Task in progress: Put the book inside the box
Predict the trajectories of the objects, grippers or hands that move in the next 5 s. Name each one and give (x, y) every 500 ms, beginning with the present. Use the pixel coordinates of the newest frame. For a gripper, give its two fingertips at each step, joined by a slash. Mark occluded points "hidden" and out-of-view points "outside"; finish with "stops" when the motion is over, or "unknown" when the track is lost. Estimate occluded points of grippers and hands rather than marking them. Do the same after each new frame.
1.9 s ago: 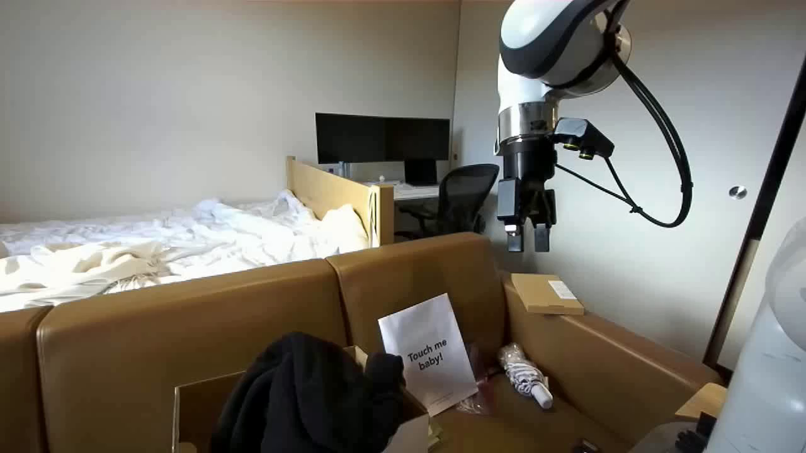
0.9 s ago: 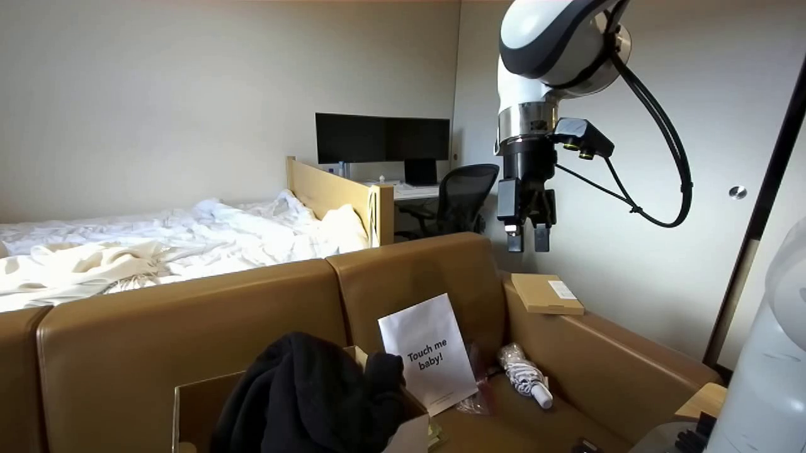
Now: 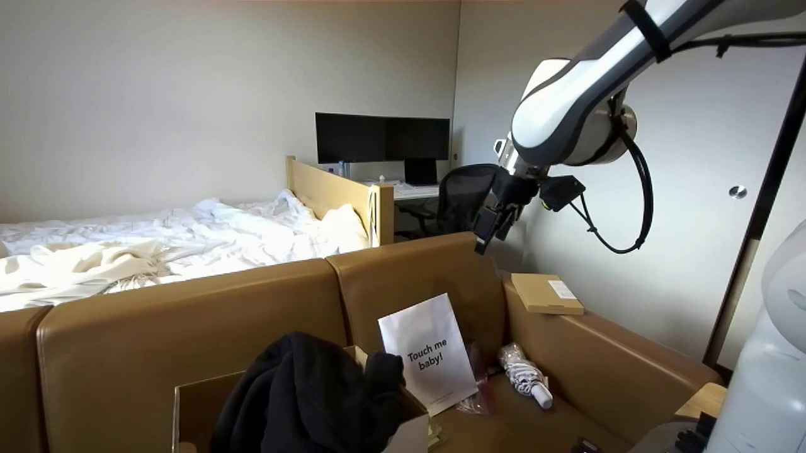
gripper: (499, 241)/(479, 254) (495, 245)/(484, 267) (499, 240)/(490, 263) (515, 212)/(513, 239) (517, 165)/(518, 195) (579, 161)/(588, 192) (595, 183)/(605, 214) (571, 239)/(586, 268) (553, 265)/(566, 294) (547, 259)/(559, 288) (569, 253)/(581, 282)

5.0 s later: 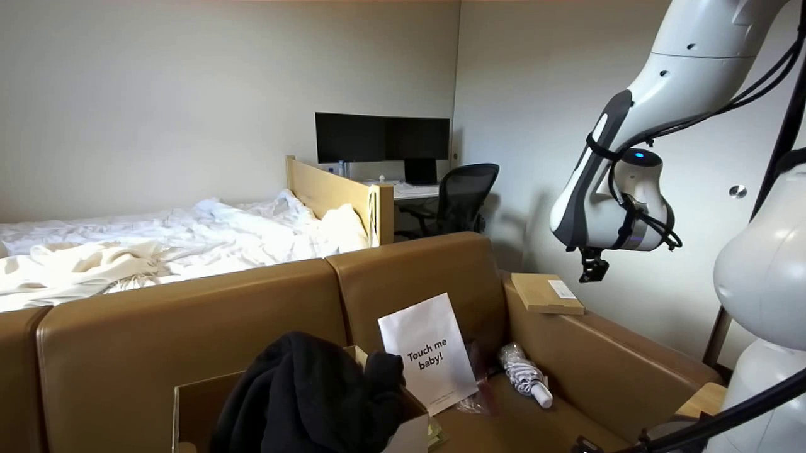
gripper: (569, 253)/(581, 282) (578, 259)/(591, 287) (552, 251)/(564, 278) (524, 236)/(532, 261) (516, 262)/(520, 288) (522, 268)/(520, 296) (542, 302)/(541, 332) (522, 305)/(518, 333) (507, 289)/(503, 316) (522, 267)/(519, 294) (535, 279)/(533, 306)

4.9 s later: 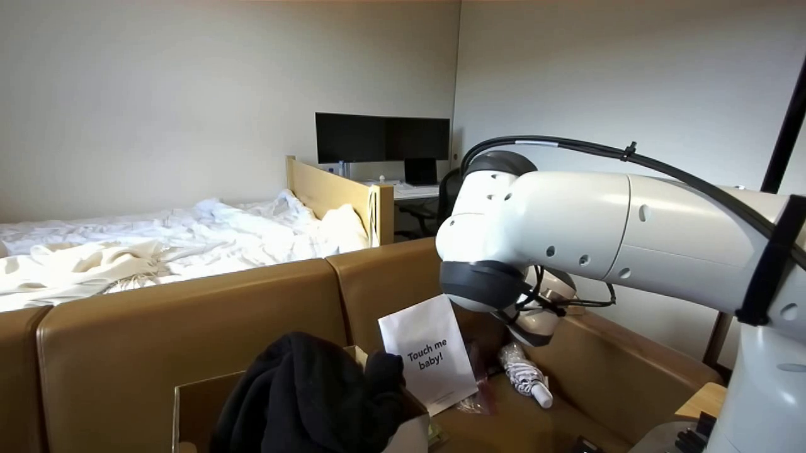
gripper: (535, 272)/(532, 300) (531, 282)/(529, 309) (531, 269)/(525, 295) (499, 263)/(490, 288) (513, 277)/(505, 303) (524, 288)/(520, 315) (527, 293)/(525, 320) (519, 295)/(518, 323) (510, 288)/(510, 315) (509, 275)/(510, 302) (512, 278)/(514, 304)

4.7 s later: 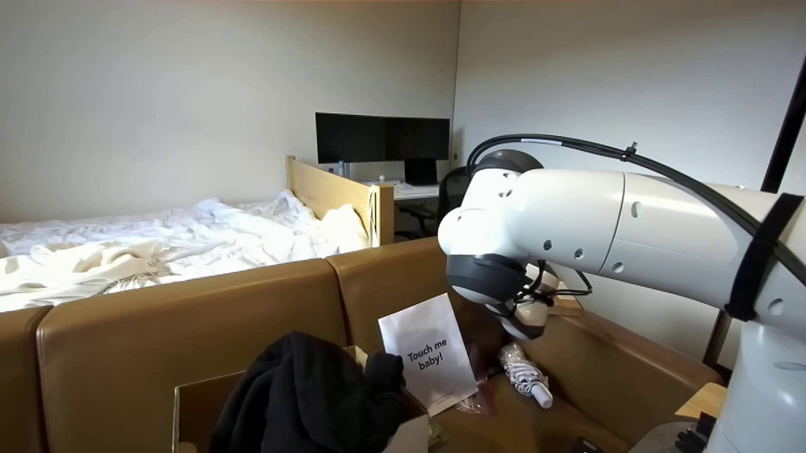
flat brown cardboard book package: (547, 293) (548, 293) (549, 292) (551, 291) (552, 290) (553, 288) (542, 272) hidden (492, 191) (466, 185) (457, 203)
gripper: (511, 276)/(512, 303) (511, 283)/(514, 309) (515, 285)/(517, 312) (532, 292)/(537, 319) (540, 293)/(545, 317) (544, 294)/(546, 309) (535, 282)/(537, 293) (503, 223)/(503, 231) (483, 188)/(484, 196) (461, 174)/(464, 182) (472, 193)/(478, 201)

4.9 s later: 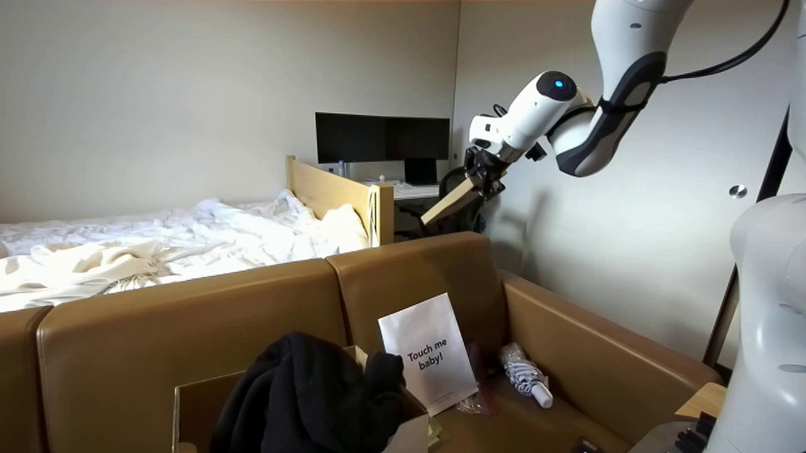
flat brown cardboard book package: (453, 200) (483, 221) (513, 242) (531, 263) (502, 283) (435, 285) (385, 339) (362, 374) (354, 385) (355, 396) (357, 402)
black garment: (311, 400) (311, 400) (311, 400) (311, 400) (311, 400) (311, 400) (304, 409) (299, 416) stops
gripper: (466, 186)/(471, 193) (502, 210)/(509, 217) (531, 225)/(540, 231) (543, 239)/(553, 243) (515, 260)/(526, 264) (449, 261)/(460, 266) (393, 308)/(407, 312) (371, 351)/(387, 357) (352, 339)/(367, 348) (373, 379)/(388, 389) (370, 384)/(383, 397)

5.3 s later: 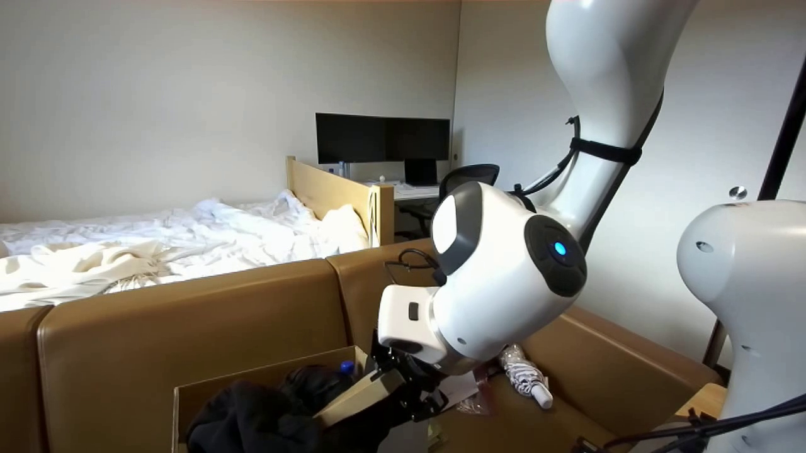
flat brown cardboard book package: (358, 401) (351, 395) (344, 400) (347, 390) (359, 369) (351, 362) (345, 367) (350, 385) (353, 391) stops
gripper: (375, 378)/(385, 393) (376, 372)/(385, 387) (320, 373)/(327, 392) (358, 371)/(365, 388) (362, 358)/(367, 374) (349, 342)/(352, 358) (338, 352)/(340, 368) (326, 360)/(329, 392) (309, 345)/(311, 397) (275, 292)/(267, 343) (267, 251)/(257, 299)

